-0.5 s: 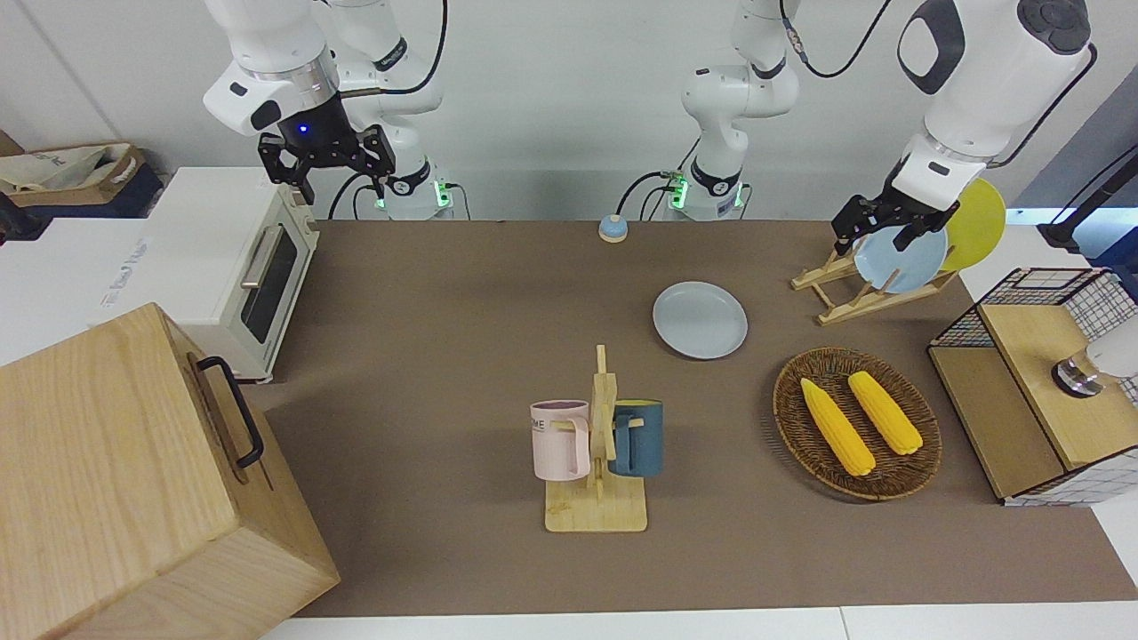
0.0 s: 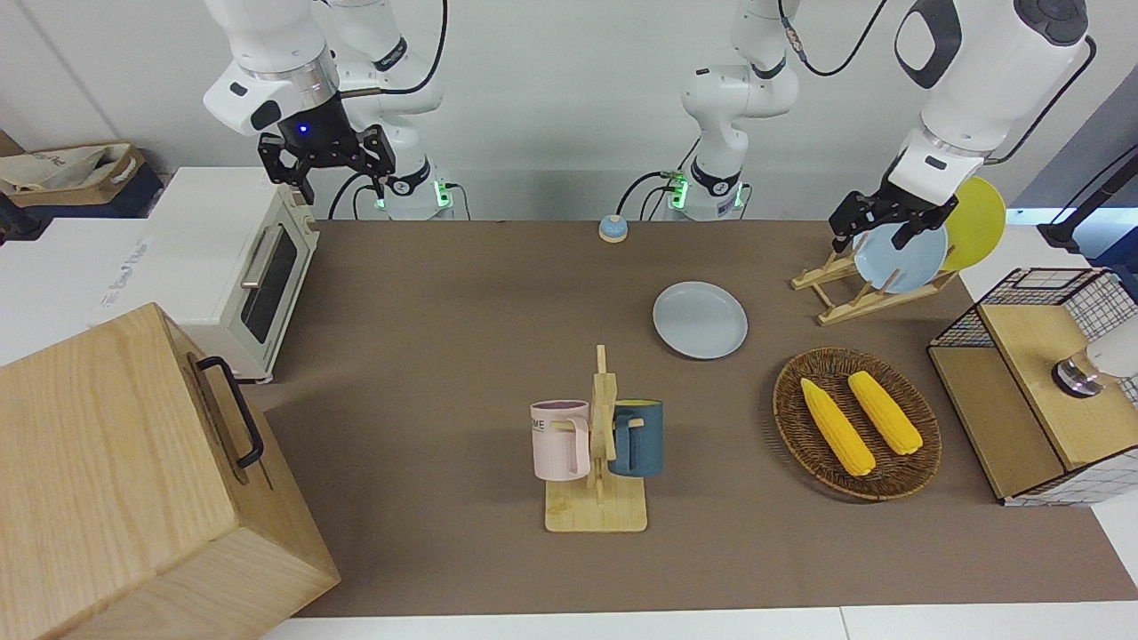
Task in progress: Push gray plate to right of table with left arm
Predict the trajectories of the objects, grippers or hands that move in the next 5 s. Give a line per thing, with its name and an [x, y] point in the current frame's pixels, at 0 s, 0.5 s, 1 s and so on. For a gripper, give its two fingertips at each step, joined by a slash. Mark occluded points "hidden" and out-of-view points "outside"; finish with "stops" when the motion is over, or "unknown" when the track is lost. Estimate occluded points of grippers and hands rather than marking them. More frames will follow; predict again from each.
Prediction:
gray plate: [699, 320] [699, 320] [699, 320] [699, 320] [699, 320] [699, 320] [699, 320] [685, 322] [654, 327] [608, 326] [551, 322]
robot's left gripper: [839, 248]/[894, 244] [833, 246]/[886, 243] [809, 267]/[859, 264] [759, 291]/[804, 290] [732, 303]/[773, 301] [728, 311]/[766, 308] [733, 317]/[742, 316] [737, 316]/[739, 316] [702, 320]/[703, 320] [633, 324]/[635, 324] [576, 319]/[578, 319]

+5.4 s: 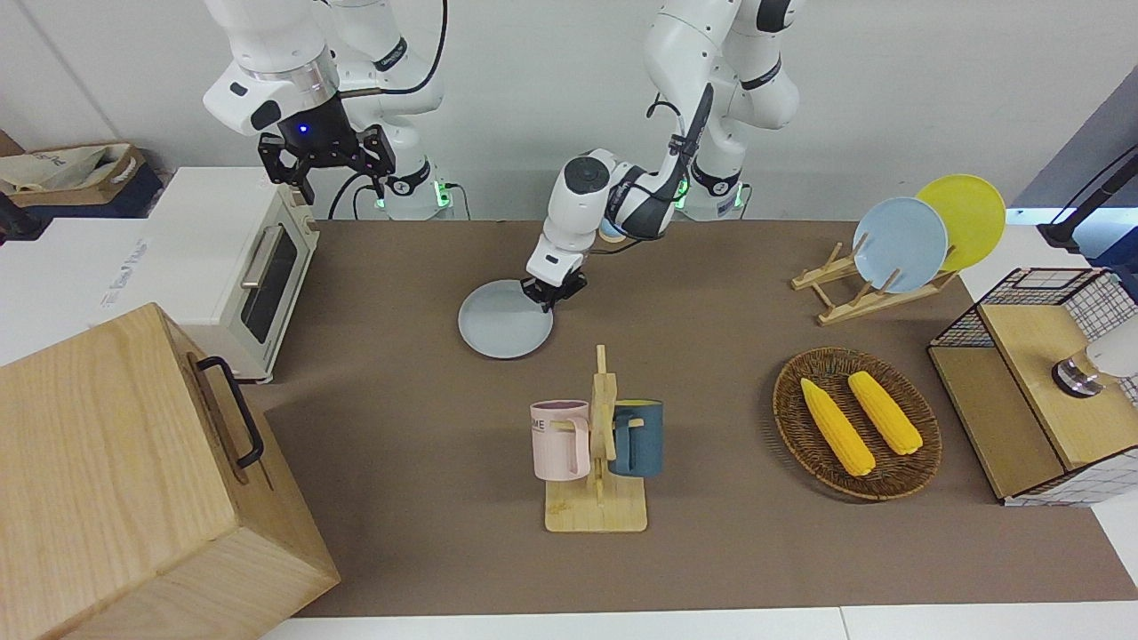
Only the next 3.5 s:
gray plate: [505, 318] [480, 313] [470, 311] stops
robot's left gripper: [544, 309]/[545, 308] [512, 302]/[514, 302] [508, 303]/[516, 302] [496, 303]/[535, 297] [545, 294]/[589, 289] [642, 275]/[689, 272] [730, 260]/[781, 258] [781, 251]/[836, 247]

